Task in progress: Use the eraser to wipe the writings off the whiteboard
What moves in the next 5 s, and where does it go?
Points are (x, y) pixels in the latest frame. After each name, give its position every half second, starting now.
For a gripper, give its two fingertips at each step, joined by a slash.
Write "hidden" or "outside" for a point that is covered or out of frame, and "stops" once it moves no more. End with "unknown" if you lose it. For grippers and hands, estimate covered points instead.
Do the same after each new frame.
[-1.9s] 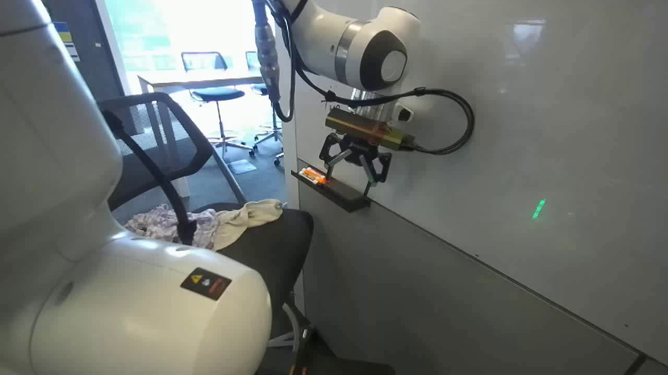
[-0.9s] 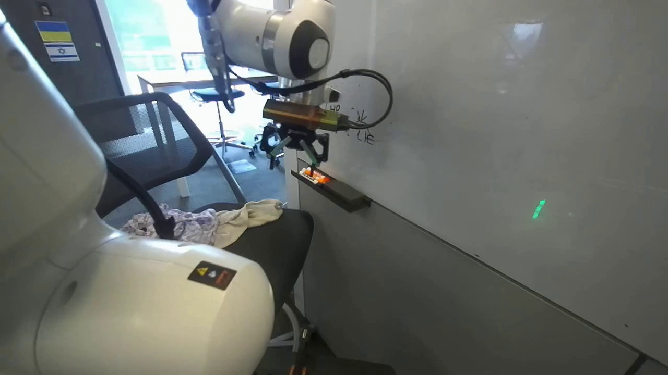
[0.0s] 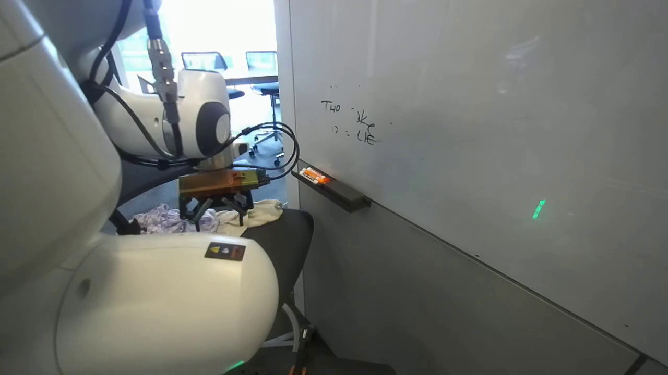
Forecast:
black mesh-back office chair: (204, 221) (204, 221) (204, 221) (204, 221) (204, 221) (197, 220) (192, 219) stops
gripper: (241, 223)/(202, 231) (231, 249)/(192, 261) (228, 260)/(191, 273) (227, 271)/(191, 285) (230, 272)/(211, 280) (227, 275)/(225, 276) (243, 255)/(241, 256) (258, 246)/(251, 249) (263, 254)/(238, 265) (264, 253)/(234, 270) (264, 259)/(235, 276)

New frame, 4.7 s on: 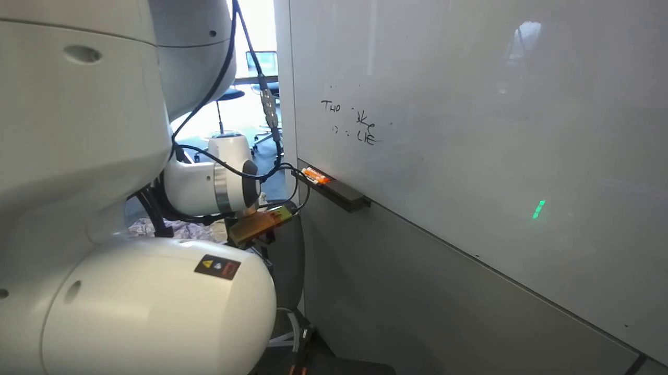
black whiteboard eraser: (256, 261) (256, 261) (256, 261) (256, 261) (257, 261) (259, 258) (264, 240) (278, 195) (300, 153) (316, 120) (327, 102)
gripper: (264, 258)/(234, 275) (265, 259)/(240, 274) (268, 258)/(245, 272) (270, 257)/(242, 274) (272, 257)/(245, 273) (268, 266)/(252, 275) (270, 254)/(253, 262) (289, 197)/(272, 206) (312, 152)/(297, 164) (331, 114)/(320, 130) (334, 93)/(327, 111)

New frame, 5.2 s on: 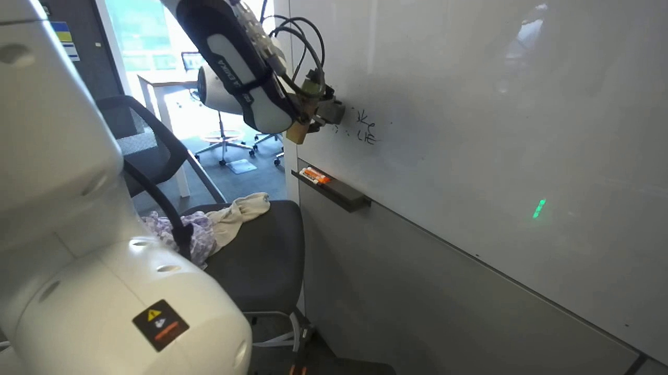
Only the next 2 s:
black whiteboard eraser: (330, 110) (332, 120) (335, 113) (358, 122) (381, 132)
gripper: (337, 104)/(330, 121) (337, 112)/(332, 129) (340, 104)/(335, 120) (357, 103)/(352, 121) (385, 113)/(379, 132)

